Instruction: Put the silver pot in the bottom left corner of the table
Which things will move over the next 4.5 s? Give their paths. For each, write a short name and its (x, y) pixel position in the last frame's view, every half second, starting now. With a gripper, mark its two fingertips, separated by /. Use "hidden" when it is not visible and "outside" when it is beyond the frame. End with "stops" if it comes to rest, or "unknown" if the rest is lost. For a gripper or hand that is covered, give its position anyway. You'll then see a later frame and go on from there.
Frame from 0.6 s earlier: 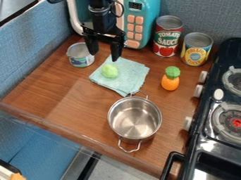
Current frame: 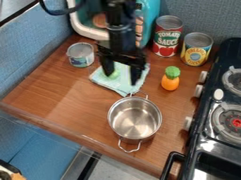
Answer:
silver pot: (134, 120) (135, 121) (136, 121) (129, 118) (94, 105) (59, 92) (41, 82) (33, 82) (35, 90) (35, 90)
black robot gripper: (108, 76)/(134, 85) (124, 97)/(144, 106) (139, 118)/(155, 126) (145, 131)/(156, 139) (110, 115)/(118, 119) (76, 98)/(80, 98) (59, 89)/(61, 88) (50, 87)/(56, 89) (51, 82)/(67, 86) (53, 77)/(75, 86)

